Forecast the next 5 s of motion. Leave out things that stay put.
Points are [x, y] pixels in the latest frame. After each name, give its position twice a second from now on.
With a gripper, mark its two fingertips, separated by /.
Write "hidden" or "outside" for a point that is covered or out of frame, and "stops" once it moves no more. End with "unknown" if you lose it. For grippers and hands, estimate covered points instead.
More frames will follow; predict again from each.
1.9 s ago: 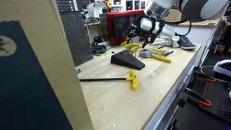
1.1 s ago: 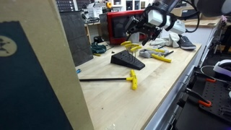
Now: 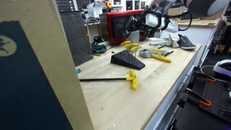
gripper: [141, 40]/[127, 37] [133, 43]/[125, 41] [129, 44]/[128, 44] [129, 45]/[129, 45] [131, 46]/[130, 46] [132, 45]/[132, 45] [134, 43]/[134, 43] [137, 44]/[137, 44] [138, 44]/[138, 44] stops

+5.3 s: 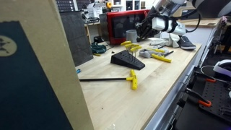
gripper: [138, 41]/[137, 41] [138, 39]/[138, 39] [138, 41]/[138, 41] [136, 42]/[136, 42] [135, 42]/[135, 42] [134, 42]/[134, 42] [135, 35]/[126, 33] [131, 25]/[125, 22] [127, 27]/[127, 27] [121, 35]/[121, 35] [121, 41]/[120, 41]

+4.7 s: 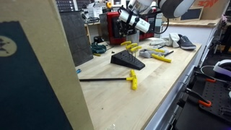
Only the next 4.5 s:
gripper: [120, 37]/[120, 37] [121, 42]/[121, 42] [119, 43]/[119, 43] [118, 45]/[118, 45] [117, 47]/[117, 47] [118, 46]/[118, 46] [118, 40]/[118, 39] [118, 45]/[118, 45] [120, 52]/[120, 51] [132, 27]/[132, 27]

